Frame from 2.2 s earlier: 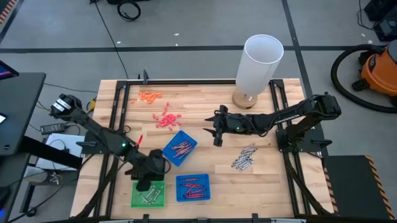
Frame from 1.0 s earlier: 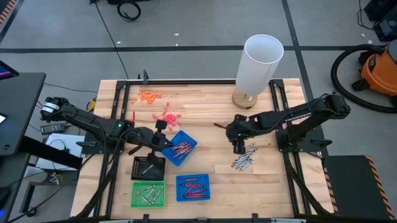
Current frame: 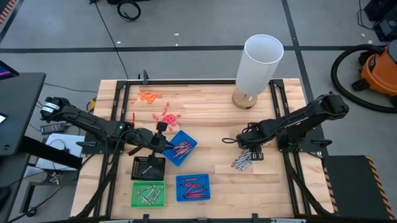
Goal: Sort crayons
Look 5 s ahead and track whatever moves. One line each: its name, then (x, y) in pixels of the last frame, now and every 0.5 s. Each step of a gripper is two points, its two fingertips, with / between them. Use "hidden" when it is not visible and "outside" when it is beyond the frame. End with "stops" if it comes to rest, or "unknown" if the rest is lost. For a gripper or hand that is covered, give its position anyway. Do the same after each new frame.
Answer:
gray crayon: hidden hidden hidden hidden hidden hidden hidden (212, 145) (211, 146) (203, 146) (192, 144)
robot's right gripper: (251, 148)/(251, 142) (251, 149)/(251, 143) (251, 149)/(250, 145) (250, 146)/(250, 145) (244, 139)/(244, 139) (233, 136)/(233, 136) (217, 146)/(217, 145) (216, 146)/(216, 145) (216, 146)/(216, 145) (207, 148)/(207, 147) (195, 145)/(195, 144)

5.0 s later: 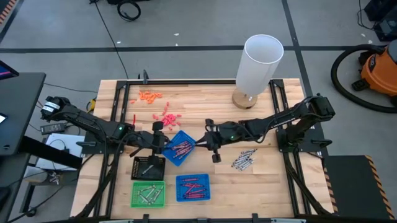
gray crayon: (192, 144) (187, 141) (185, 140) (184, 148) (181, 150) (177, 151) (173, 152) (166, 155) (158, 159) (153, 161) hidden
robot's left gripper: (173, 143)/(172, 148) (176, 142)/(175, 149) (180, 139)/(180, 146) (177, 145)/(176, 151) (177, 148)/(176, 155) (178, 148)/(176, 155) (179, 147)/(178, 154) (181, 151)/(180, 153) (175, 153)/(175, 154) (156, 159)/(156, 160) (151, 165)/(151, 166)
robot's right gripper: (195, 145)/(195, 144) (189, 141)/(189, 140) (188, 141)/(188, 139) (186, 152)/(186, 151) (177, 156)/(177, 155) (177, 154)/(177, 153) (177, 152)/(177, 151) (177, 152)/(177, 151) (179, 154)/(178, 147) (185, 146)/(185, 140) (185, 146)/(185, 140)

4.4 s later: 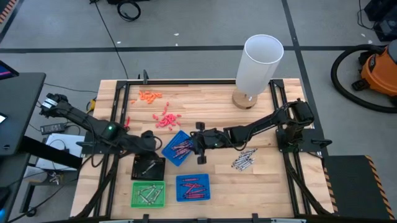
gray crayon: (153, 161) hidden hidden hidden hidden hidden (150, 170) stops
robot's left gripper: (160, 157)/(159, 159) (152, 163)/(151, 165) (150, 166)/(150, 168) (150, 165)/(150, 169) (157, 163)/(156, 168) (166, 145)/(166, 150) (168, 140)/(168, 145) stops
robot's right gripper: (185, 147)/(185, 140) (185, 146)/(185, 140) (185, 146)/(185, 140) (185, 146)/(185, 140) (189, 145)/(189, 138) (206, 139)/(206, 133) (229, 149)/(228, 143) (245, 152)/(244, 146) (252, 151)/(252, 145) (254, 152)/(254, 146) (248, 152)/(248, 147)

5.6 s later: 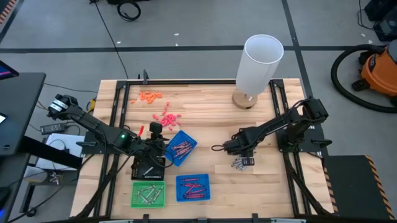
gray crayon: hidden hidden hidden (204, 146) (185, 141) (182, 138) (179, 139) (162, 149) (152, 158) (152, 164) (152, 171)
robot's left gripper: (170, 139)/(169, 144) (169, 139)/(169, 144) (169, 139)/(169, 144) (171, 141)/(171, 147) (179, 134)/(179, 143) (186, 134)/(186, 143) (188, 134)/(188, 137) (180, 138)/(180, 140) (152, 164)/(152, 165) (147, 168)/(147, 170) (150, 167)/(150, 174)
robot's right gripper: (245, 152)/(244, 147) (240, 148)/(240, 147) (232, 145)/(232, 145) (204, 146)/(204, 145) (187, 142)/(187, 141) (182, 139)/(182, 138) (182, 140)/(182, 138) (186, 140)/(186, 135) (191, 136)/(191, 131) stops

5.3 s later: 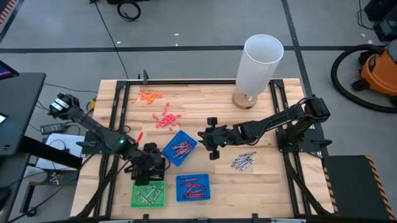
gray crayon: (249, 154) (249, 154) (249, 154) hidden hidden hidden hidden hidden hidden (187, 141) (187, 139)
robot's left gripper: (158, 167)/(157, 175) (166, 152)/(166, 159) (168, 150)/(167, 157) (169, 148)/(168, 156) (169, 148)/(168, 156) (169, 148)/(168, 156) (169, 148)/(168, 156) (174, 146)/(174, 154) (178, 141)/(178, 151) (182, 135)/(183, 146) (190, 134)/(191, 145)
robot's right gripper: (198, 140)/(198, 135) (215, 150)/(214, 145) (241, 154)/(241, 149) (246, 156)/(246, 151) (246, 153)/(246, 149) (246, 154)/(246, 150) (246, 151)/(246, 149) (236, 143)/(236, 142) (205, 144)/(205, 143) (190, 142)/(190, 141) (187, 142)/(187, 141)

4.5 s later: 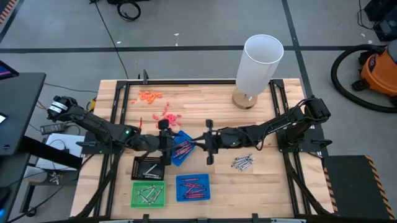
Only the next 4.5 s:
gray crayon: (187, 141) (187, 139) (187, 139) (187, 139) (174, 144) hidden hidden hidden hidden (153, 172)
robot's left gripper: (182, 135)/(183, 146) (190, 134)/(191, 145) (194, 137)/(194, 141) (193, 138)/(193, 140) (177, 141)/(177, 143) (162, 153)/(162, 154) (156, 164)/(156, 165) (152, 168)/(152, 169) (150, 167)/(150, 169) (148, 167)/(148, 171)

